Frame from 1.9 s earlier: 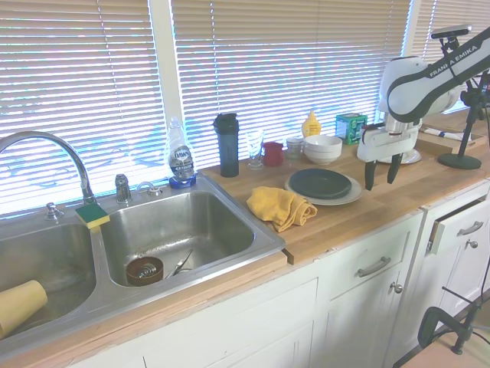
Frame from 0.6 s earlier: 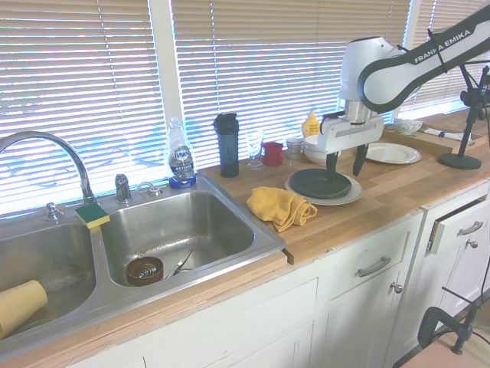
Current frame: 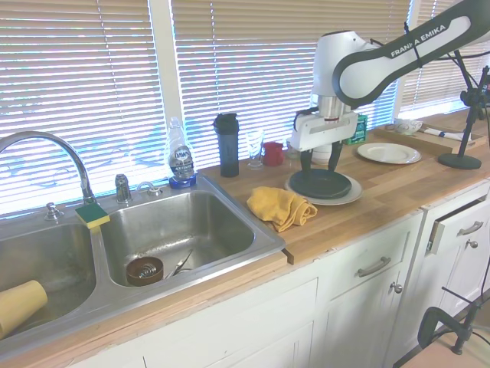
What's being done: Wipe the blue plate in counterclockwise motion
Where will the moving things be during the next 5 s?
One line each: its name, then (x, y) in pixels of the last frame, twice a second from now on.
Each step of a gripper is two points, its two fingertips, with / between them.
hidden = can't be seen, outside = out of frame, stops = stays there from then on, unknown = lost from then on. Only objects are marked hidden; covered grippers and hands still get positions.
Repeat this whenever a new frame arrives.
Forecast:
yellow cloth: (281, 208) (281, 208) (281, 208) (281, 208) (281, 208) (281, 208) (282, 207) (288, 200) (298, 186) (307, 176) (315, 177)
gripper: (327, 172)/(305, 179) (308, 178)/(288, 188) (296, 191)/(276, 201) (290, 199)/(270, 209) (291, 200)/(270, 210) (286, 201)/(273, 207) (283, 201)/(276, 204) (289, 196)/(288, 196) (300, 177)/(299, 177) (310, 169)/(309, 169) (317, 171)/(316, 171)

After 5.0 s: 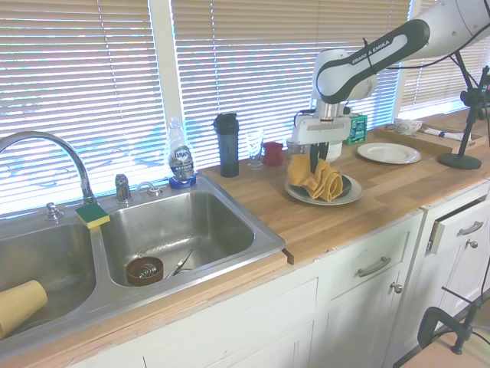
yellow cloth: (315, 177) (325, 175) (318, 178) (305, 180) (324, 183) (333, 182) (324, 179) (312, 182) (325, 184) (337, 183) (333, 178)
gripper: (317, 171)/(316, 171) (327, 170)/(326, 171) (319, 176)/(318, 176) (306, 180)/(305, 180) (326, 182)/(325, 182) (336, 183)/(335, 183) (325, 176)/(324, 176) (309, 180)/(308, 180) (328, 184)/(327, 184) (339, 185)/(338, 185) (332, 178)/(331, 178)

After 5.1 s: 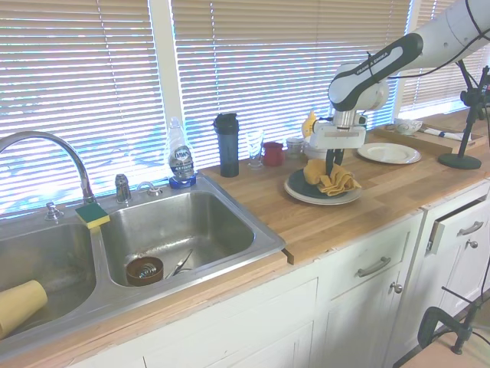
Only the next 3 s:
yellow cloth: (332, 177) (346, 162) (355, 167) (365, 171) stops
gripper: (332, 177)/(331, 177) (347, 160)/(346, 160) (362, 158)/(362, 158) (371, 173)/(370, 173) (366, 174)/(365, 174) (367, 175)/(363, 175) (378, 169)/(365, 169)

